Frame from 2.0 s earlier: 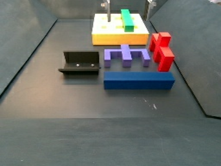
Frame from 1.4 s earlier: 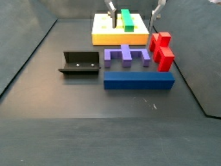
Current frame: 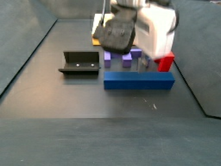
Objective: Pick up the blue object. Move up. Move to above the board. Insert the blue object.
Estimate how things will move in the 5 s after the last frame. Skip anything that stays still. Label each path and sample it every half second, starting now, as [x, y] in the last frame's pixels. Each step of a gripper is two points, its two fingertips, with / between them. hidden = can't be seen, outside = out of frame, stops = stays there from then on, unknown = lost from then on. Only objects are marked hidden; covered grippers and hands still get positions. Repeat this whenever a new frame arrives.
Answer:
long blue block: [139, 80] [139, 80] [139, 80] [139, 81] [139, 81] [139, 81] [137, 81] [137, 82] [142, 65] [148, 48] [156, 17]
gripper: [124, 54]/[139, 69] [133, 65]/[143, 82] [135, 69]/[139, 87] [134, 72]/[138, 91] [136, 71]/[141, 89] [137, 75]/[139, 84] [135, 75]/[137, 83] [136, 76]/[138, 84] [137, 76]/[140, 84] [140, 58]/[143, 66] outside/[160, 3]

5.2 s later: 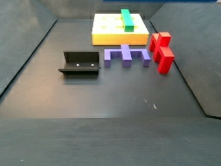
long blue block: [161, 0] hidden hidden hidden hidden hidden hidden hidden [109, 5] [110, 11] [111, 17]
gripper: outside outside outside outside outside outside outside outside [103, 2]/[112, 3] [104, 13]/[112, 14] [106, 16]/[114, 17]

